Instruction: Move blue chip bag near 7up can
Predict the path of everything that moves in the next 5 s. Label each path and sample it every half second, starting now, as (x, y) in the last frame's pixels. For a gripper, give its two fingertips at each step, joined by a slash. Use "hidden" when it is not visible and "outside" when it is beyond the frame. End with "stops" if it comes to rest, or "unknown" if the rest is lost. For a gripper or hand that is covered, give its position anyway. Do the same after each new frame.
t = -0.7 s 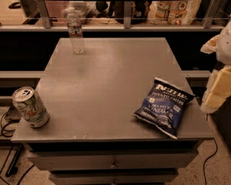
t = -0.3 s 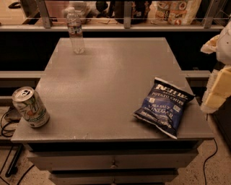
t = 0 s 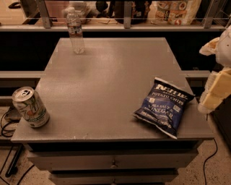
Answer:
blue chip bag: (165, 107) (165, 107) (165, 107) (162, 107) (156, 106) (153, 103) (149, 98) (140, 94) (119, 96) (99, 99) (86, 103)
robot gripper with yellow fingers: (203, 110)/(201, 52) (187, 113)/(190, 63) (173, 119)/(178, 74) (162, 121)/(165, 87) (158, 113)/(158, 100) (155, 104)/(154, 96) (150, 97)/(149, 90) (141, 93)/(139, 86) (121, 95)/(120, 88) (102, 97)/(102, 90) (89, 101)/(89, 94)

